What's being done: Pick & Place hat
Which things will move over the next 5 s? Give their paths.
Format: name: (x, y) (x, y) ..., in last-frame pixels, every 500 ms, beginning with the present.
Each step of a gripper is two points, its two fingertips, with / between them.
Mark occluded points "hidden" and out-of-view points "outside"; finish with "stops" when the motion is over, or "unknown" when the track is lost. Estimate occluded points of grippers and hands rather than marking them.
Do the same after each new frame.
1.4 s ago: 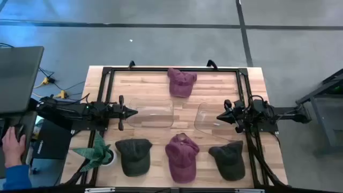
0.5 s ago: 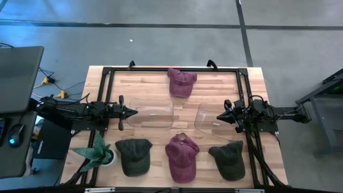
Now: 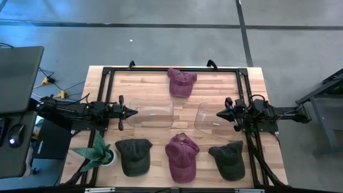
maroon baseball cap: (182, 158) (182, 158) (182, 158) (182, 158) (182, 159) (182, 160) (179, 155) (176, 150) (175, 152) (171, 158) (164, 161)
robot's left gripper: (138, 113)/(138, 113) (138, 112)/(138, 112) (137, 112)/(137, 112) (136, 120)/(136, 120) (135, 124)/(135, 124) (134, 124)/(134, 124) (138, 124)/(138, 124) (163, 132)/(159, 138) (173, 151)/(164, 158) (168, 159)/(168, 159) (160, 161)/(160, 161)
robot's right gripper: (216, 114)/(216, 114) (217, 106)/(217, 106) (188, 141)/(188, 140) (183, 149)/(184, 140) (182, 145)/(181, 139) (182, 153)/(180, 147) (177, 149)/(177, 148) (176, 150)/(176, 149) (176, 152)/(176, 151) (179, 160)/(178, 158) (181, 167)/(176, 158)

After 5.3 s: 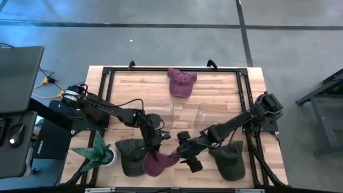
maroon baseball cap: (160, 163) (160, 163) (161, 165) (163, 163) (167, 162) (171, 162) (174, 162) (177, 158) (187, 151) (197, 144) (211, 127)
robot's left gripper: (157, 162)/(157, 162) (159, 163)/(158, 163) (154, 164)/(154, 164) (157, 162)/(157, 162) (165, 157)/(161, 161) (167, 159)/(161, 164) (171, 155)/(170, 156) (171, 156)/(171, 156) (170, 156)/(168, 158) (171, 126)/(168, 132) (160, 114)/(159, 119)
robot's right gripper: (181, 162)/(178, 153) (175, 165)/(172, 156) (182, 175)/(177, 168) (178, 171)/(177, 168) (177, 162)/(177, 162) (180, 160)/(180, 159) (182, 163)/(181, 160) (173, 157)/(174, 148) (175, 159)/(174, 158) (191, 149)/(191, 149) (217, 116)/(217, 116)

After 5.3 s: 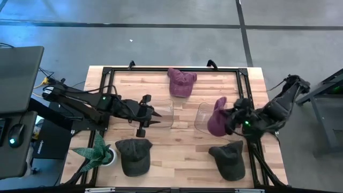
maroon baseball cap: (219, 119) (210, 114) (206, 111) (212, 114) (200, 110) (194, 110) (194, 112) (191, 114) (190, 114) stops
clear plastic container: (218, 122) (218, 122) (216, 121) (215, 120) (215, 120) (213, 120) (212, 120) (209, 120) (207, 120) (205, 120) (204, 120)
robot's left gripper: (161, 117)/(161, 122) (166, 118)/(166, 123) (159, 122)/(159, 127) (154, 119)/(154, 123) (155, 123)/(155, 127) (156, 125)/(157, 129) (157, 125)/(157, 130) (157, 125)/(157, 130) (157, 127)/(157, 131) (157, 127)/(157, 132) (165, 126)/(165, 130)
robot's right gripper: (219, 110)/(219, 110) (203, 107)/(203, 107) (198, 107)/(198, 107) (209, 102)/(209, 102) (188, 106)/(188, 106) (177, 109)/(182, 106) (178, 114)/(184, 108) (178, 115)/(181, 112) (173, 116)/(174, 113) stops

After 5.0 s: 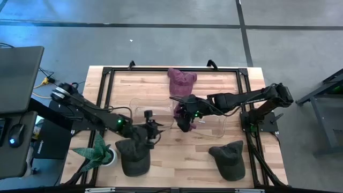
maroon baseball cap: (187, 114) (190, 115) (198, 118) (204, 122) (204, 121) (203, 120) (202, 119) (209, 119) (210, 112) (190, 107) (182, 106)
robot's left gripper: (165, 126)/(165, 130) (170, 124)/(170, 128) (174, 122)/(174, 127) (173, 123)/(173, 127) (171, 127)/(170, 131) (171, 127)/(170, 131) (171, 128)/(170, 132) (172, 124)/(171, 128) (175, 123)/(175, 127) (173, 125)/(173, 129) (171, 132)/(171, 137)
robot's right gripper: (174, 118)/(176, 113) (170, 124)/(172, 116) (168, 122)/(170, 115) (209, 120)/(215, 115) (221, 133)/(228, 128) (217, 131)/(223, 126) (209, 129)/(212, 125) (208, 119)/(208, 119) (201, 109)/(201, 109) (180, 108)/(180, 108) (168, 106)/(168, 105)

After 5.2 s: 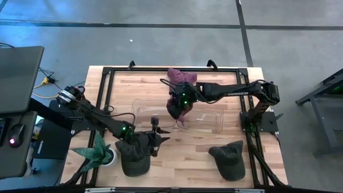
robot's left gripper: (170, 132)/(170, 137) (169, 133)/(169, 137) (163, 130)/(163, 135) (151, 112)/(153, 117) (152, 112)/(154, 116) (153, 113)/(155, 117) (155, 113)/(157, 117) (159, 109)/(161, 113) (167, 118)/(167, 121) (169, 120)/(168, 123) (172, 121)/(169, 127)
robot's right gripper: (166, 107)/(167, 106) (161, 112)/(163, 107) (164, 122)/(165, 114) (164, 122)/(165, 114) (166, 125)/(167, 117) (168, 124)/(168, 116) (166, 123)/(167, 115) (165, 124)/(165, 116) (167, 126)/(166, 118) stops

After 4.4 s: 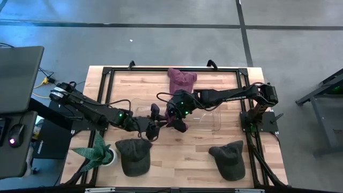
robot's left gripper: (169, 119)/(167, 123) (171, 121)/(169, 126) (173, 118)/(169, 124) (168, 120)/(168, 120) (168, 119)/(168, 119) (169, 118)/(169, 118) (169, 118)/(169, 118) (169, 120)/(169, 121) (170, 121)/(168, 129) (164, 130)/(162, 140) (160, 138)/(159, 149)
robot's right gripper: (167, 127)/(166, 119) (167, 127)/(166, 119) (167, 128)/(166, 120) (171, 124)/(170, 116) (179, 123)/(179, 113) (190, 134)/(193, 125) (184, 127)/(186, 121) (186, 124)/(186, 123) (185, 128)/(186, 126) (191, 130)/(192, 123) (217, 153)/(219, 147)

